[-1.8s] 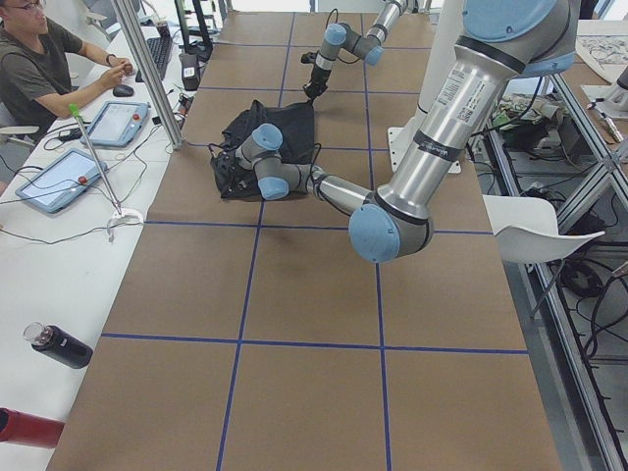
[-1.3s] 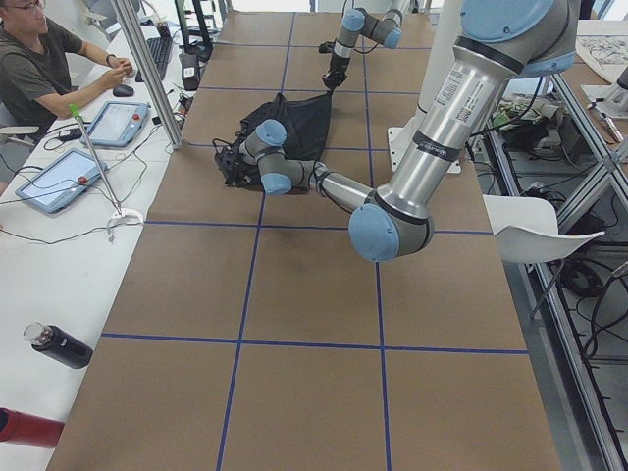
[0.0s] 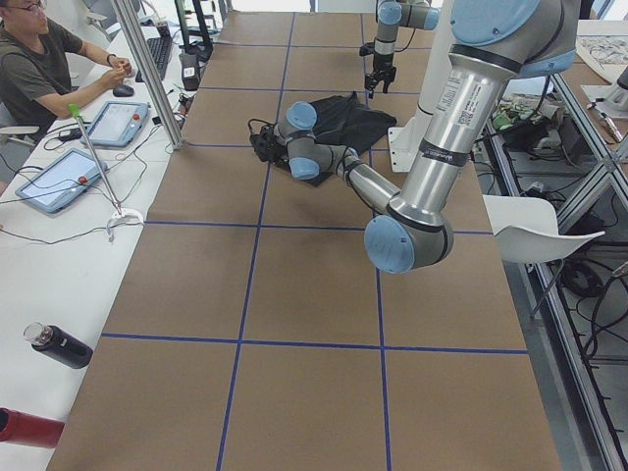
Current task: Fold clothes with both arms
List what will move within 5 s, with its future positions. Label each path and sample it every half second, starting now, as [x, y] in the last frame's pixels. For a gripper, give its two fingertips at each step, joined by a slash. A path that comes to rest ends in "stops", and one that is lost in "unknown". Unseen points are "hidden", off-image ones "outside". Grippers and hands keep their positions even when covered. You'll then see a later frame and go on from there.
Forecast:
black shirt: [325, 135] [324, 136] [323, 136] [323, 136] [321, 137] [319, 138] [316, 140] [304, 144] [293, 148] [287, 150] [287, 150]
robot's left gripper: [272, 161]/[264, 147] [308, 173]/[300, 160] [319, 183]/[311, 170] [319, 183]/[311, 172] [318, 186]/[311, 176] [314, 180]/[314, 179] [292, 175]/[291, 175] [248, 169]/[248, 168] [224, 161]/[223, 158] [234, 172]/[233, 153] [247, 173]/[246, 148]
robot's right gripper: [371, 99]/[383, 94] [325, 89]/[340, 86] [310, 86]/[325, 82] [309, 88]/[324, 84] [309, 89]/[324, 85] [309, 89]/[323, 85] [309, 89]/[323, 85] [307, 88]/[322, 84] [304, 90]/[319, 86] [303, 103]/[316, 100] [321, 120]/[331, 114]

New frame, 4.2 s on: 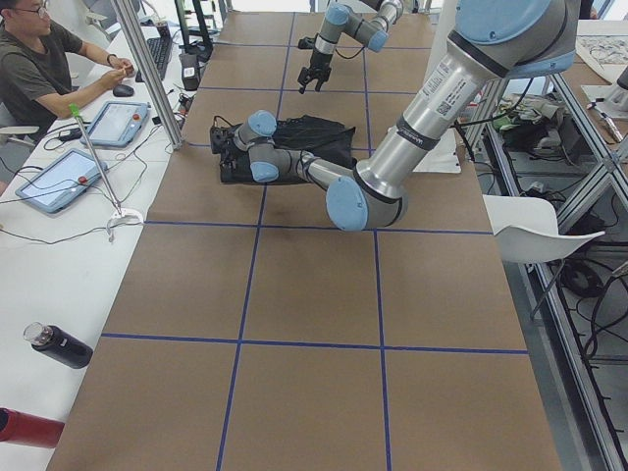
robot's left gripper: [222, 163]/[221, 154] [244, 174]/[243, 149] [248, 173]/[247, 148] [248, 172]/[246, 148] [247, 173]/[246, 148] [247, 173]/[246, 149] [247, 173]/[246, 148] [247, 173]/[246, 148] [247, 173]/[246, 148] [247, 173]/[246, 148] [264, 165]/[257, 141]
robot's right gripper: [302, 94]/[317, 91] [311, 113]/[322, 108] [330, 124]/[340, 119] [338, 129]/[350, 123] [341, 131]/[351, 125] [337, 130]/[348, 124] [338, 130]/[348, 125] [338, 131]/[347, 126] [341, 129]/[342, 129] [341, 127]/[341, 127] [343, 119]/[343, 119]

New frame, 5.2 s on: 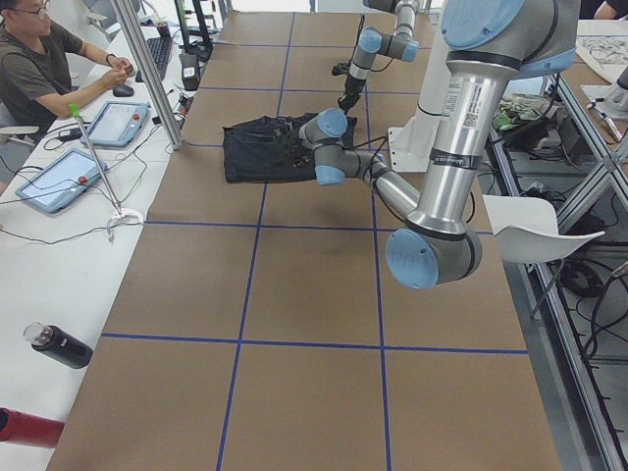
black shirt: [290, 148] [291, 148] [293, 147] [293, 147] [293, 147] [295, 147] [297, 146] [303, 143] [308, 141] [298, 143] [292, 143]
robot's left gripper: [289, 163]/[279, 140] [347, 171]/[332, 152] [363, 167]/[348, 151] [366, 169]/[352, 155] [364, 170]/[353, 159] [359, 166]/[357, 165] [364, 158]/[364, 157] [368, 148]/[368, 147] [356, 131]/[356, 131] [317, 133]/[317, 133] [280, 144]/[280, 144]
robot's right gripper: [343, 117]/[343, 117] [344, 116]/[344, 115] [344, 116]/[344, 116] [344, 116]/[344, 116] [344, 116]/[344, 116] [344, 116]/[344, 115] [345, 113]/[345, 113] [362, 103]/[363, 103] [358, 96]/[358, 96] [323, 95]/[323, 94] [291, 101]/[292, 100]

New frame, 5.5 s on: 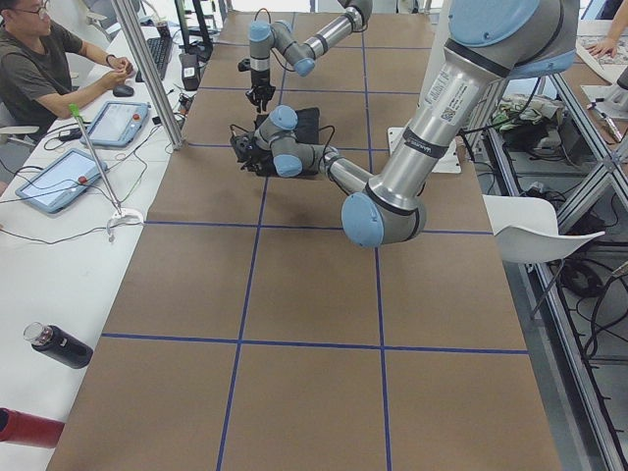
robot's left gripper: [244, 167]/[241, 161] [236, 171]/[227, 150] [237, 171]/[235, 147] [234, 204]/[245, 182] [229, 272]/[252, 250] [241, 325]/[263, 294] [257, 334]/[274, 299] [260, 325]/[275, 292] [267, 330]/[281, 297] [267, 325]/[281, 293] [265, 321]/[279, 289]
robot's right gripper: [262, 112]/[264, 111] [242, 106]/[257, 101] [249, 84]/[261, 77] [266, 51]/[272, 41] [291, 23]/[291, 15] [308, 16]/[307, 8] [313, 16]/[312, 8] [317, 20]/[315, 12] stops

